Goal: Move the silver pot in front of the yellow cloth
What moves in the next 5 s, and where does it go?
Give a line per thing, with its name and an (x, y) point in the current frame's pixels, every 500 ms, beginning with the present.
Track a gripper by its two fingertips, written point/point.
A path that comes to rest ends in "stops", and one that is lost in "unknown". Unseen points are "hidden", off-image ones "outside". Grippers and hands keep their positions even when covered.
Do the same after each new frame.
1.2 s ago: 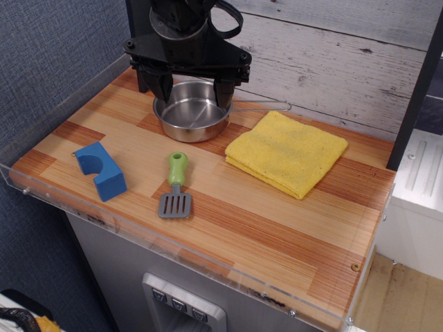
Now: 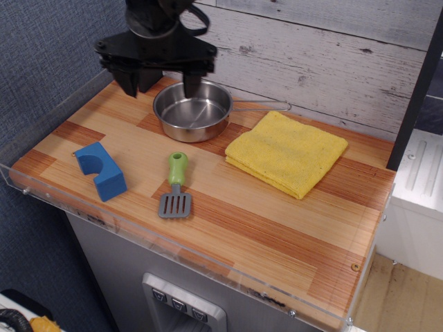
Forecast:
silver pot: (196, 111) (196, 111) (196, 111) (196, 111) (196, 111) (196, 111) (196, 111) (197, 111) (202, 111) (208, 109) (219, 88)
black robot gripper: (132, 95)/(190, 97) (144, 108)/(191, 95) (155, 122)/(190, 99) (153, 111)/(191, 85) (147, 107)/(188, 78) (149, 116)/(186, 89) (157, 134)/(190, 110) (167, 145)/(192, 125) (174, 142)/(187, 129) (177, 135)/(186, 126) (183, 113)/(192, 104)

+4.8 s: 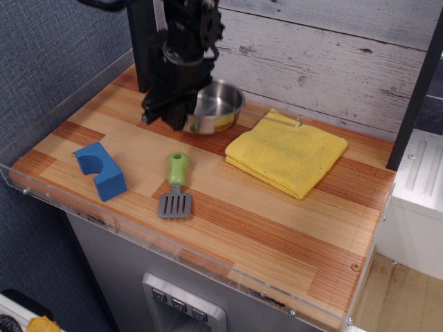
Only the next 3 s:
silver pot: (209, 107) (229, 75) (227, 105) (225, 136) (233, 187) (251, 228) (256, 233)
black robot gripper: (177, 130)/(186, 122) (187, 102)/(197, 93) (174, 133)/(187, 123) (162, 165)/(176, 154) (174, 210)/(189, 199) (194, 246)/(209, 235) (189, 255)/(221, 243)

